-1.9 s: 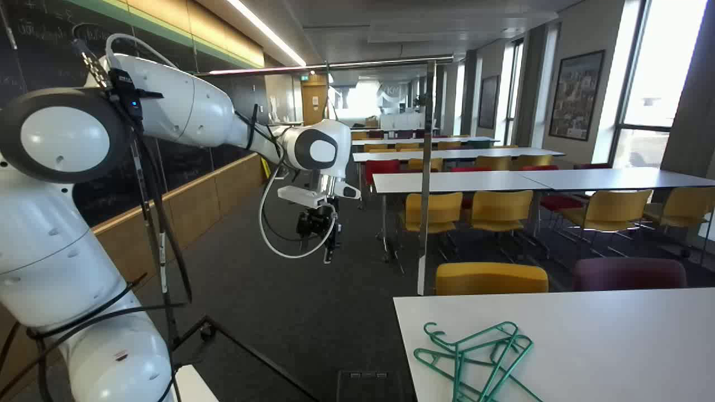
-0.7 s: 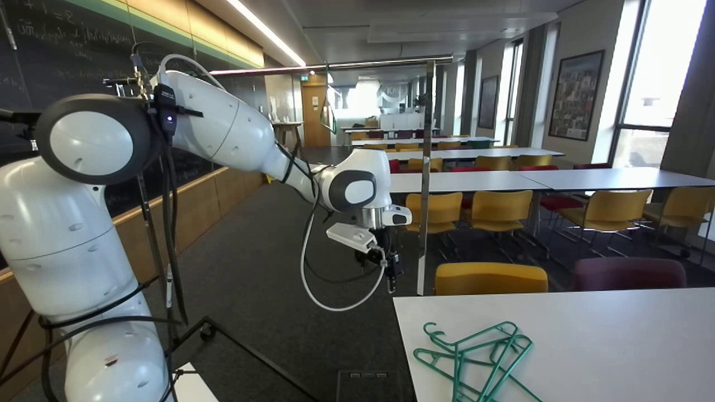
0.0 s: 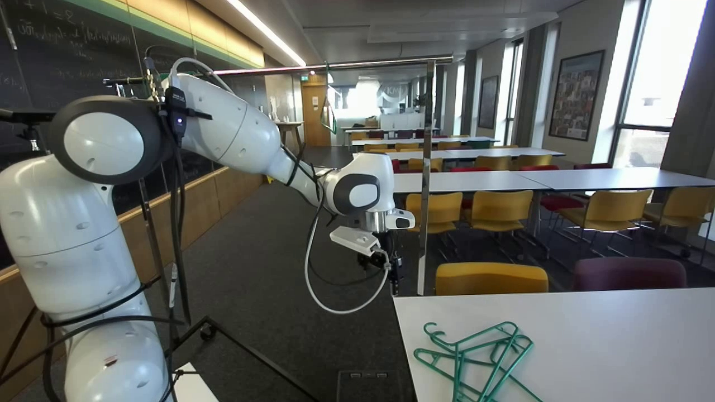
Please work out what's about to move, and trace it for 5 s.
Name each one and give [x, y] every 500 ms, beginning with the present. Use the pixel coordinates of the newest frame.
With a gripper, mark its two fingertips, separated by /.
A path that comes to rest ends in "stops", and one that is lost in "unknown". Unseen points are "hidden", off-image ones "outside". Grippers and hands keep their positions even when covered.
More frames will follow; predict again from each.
gripper: [395, 295]/[371, 283] [429, 319]/[398, 308] [437, 334]/[404, 319] [436, 333]/[404, 318] [452, 360]/[418, 345] [465, 400]/[435, 373] outside/[450, 380] outside/[460, 382] outside/[460, 395] outside/[465, 400] outside/[464, 401]

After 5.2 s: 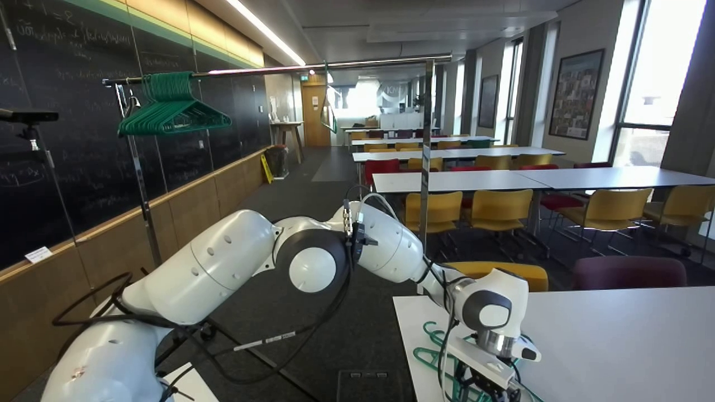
green plastic hanger: [475, 356] [477, 360] [487, 362] [484, 351] [465, 310] [427, 265] [404, 236] [392, 204] [392, 179] [414, 167] [446, 159]
gripper: outside outside outside outside [462, 358]/[459, 356] [423, 313]/[420, 310] [399, 291]/[397, 288] [393, 253]/[390, 251] [394, 222]/[392, 220] [404, 217]/[402, 215] [418, 216]/[416, 214]

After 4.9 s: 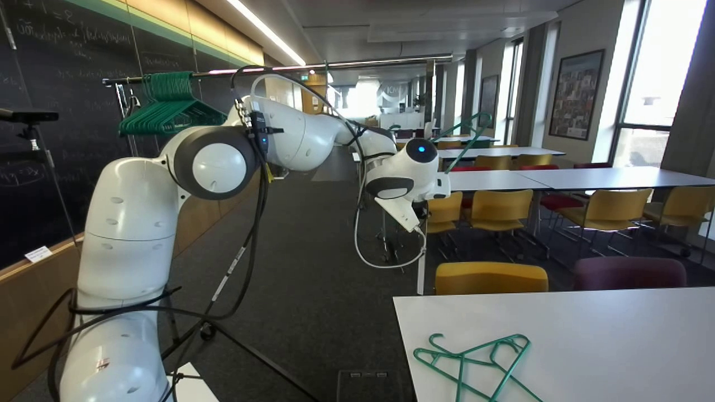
green plastic hanger: [446, 157] [446, 163] [446, 169] [439, 184] [419, 203] [426, 197] [443, 192] [462, 215] [481, 269] [500, 322] [504, 352]
gripper: [414, 217]/[412, 216] [432, 208]/[430, 207] [456, 210]/[454, 208] [441, 255]/[439, 253] [404, 272]/[402, 270] [388, 250]/[387, 248] [411, 228]/[410, 225] [395, 259]/[394, 256] [404, 315]/[405, 312] [419, 327]/[420, 325] [435, 320]/[437, 318]

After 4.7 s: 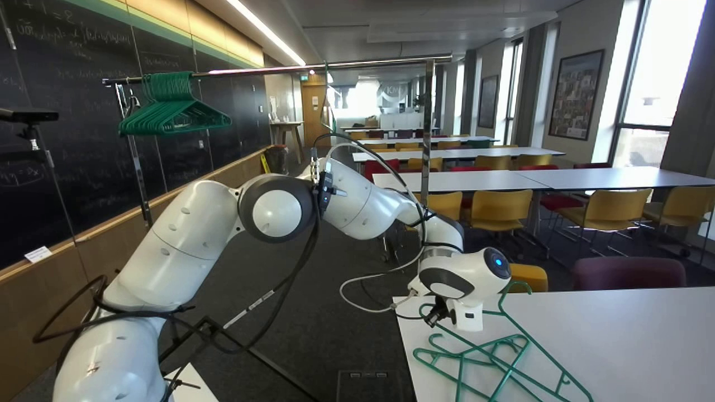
green plastic hanger: [509, 347] [500, 356] [492, 364] stops
gripper: [428, 323]/[429, 321] [433, 322]/[437, 318] [434, 330]/[442, 319] [455, 353]/[457, 326] [487, 389]/[472, 357] [486, 392]/[470, 361] [510, 386]/[485, 357] [518, 378]/[483, 356] [505, 374]/[468, 359] [502, 372]/[466, 368] [501, 374]/[466, 373]

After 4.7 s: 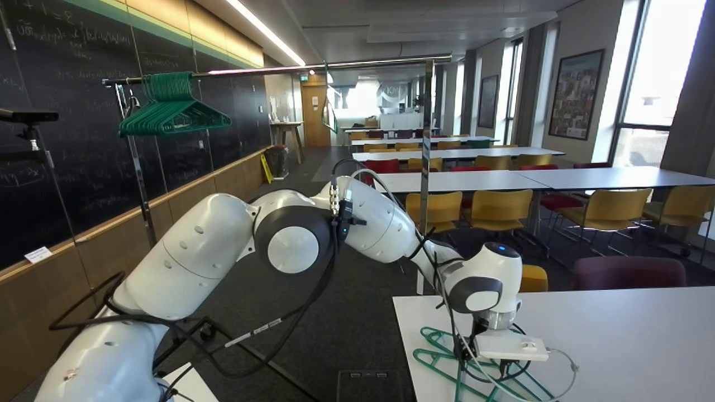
green plastic hanger: [492, 364] [492, 364] [492, 364] [492, 364] [492, 364] [492, 364] [492, 364] [492, 364] [492, 364] [501, 362] [517, 361]
green plastic hanger: [479, 370] [479, 370] [479, 370] [479, 370] [479, 370] [479, 370] [479, 370] [479, 370] [481, 370] [492, 368] [522, 365]
green plastic hanger: [487, 379] [487, 379] [487, 379] [487, 379] [487, 379] [487, 379] [487, 379] [487, 379] [489, 379] [499, 377] [522, 375]
gripper: [502, 374]/[466, 372] [505, 378]/[469, 376] [540, 390]/[502, 393] [542, 401]/outside [543, 394]/outside [550, 393]/outside [549, 394]/outside [543, 398]/outside outside outside outside

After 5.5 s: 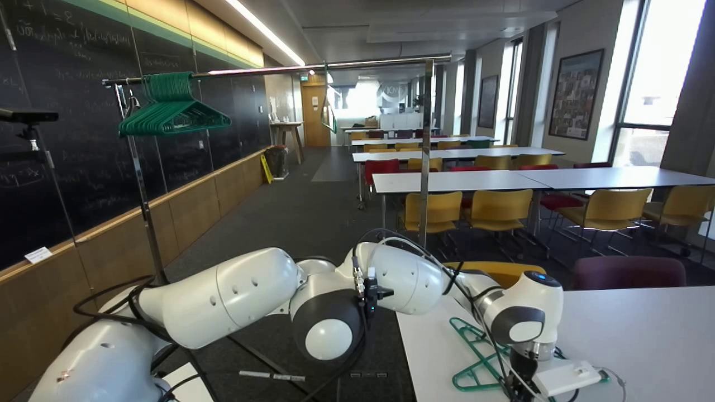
green plastic hanger: [517, 361] [517, 361] [517, 361] [519, 361] [529, 354] [520, 350] [495, 349] [482, 329] [476, 297] [468, 255] [476, 199]
gripper: outside outside outside outside [545, 393]/[542, 394] [547, 378]/[545, 380] [513, 380]/[511, 383] [502, 359]/[500, 361] [493, 324]/[491, 327] [477, 283]/[475, 286] [488, 227]/[486, 230]

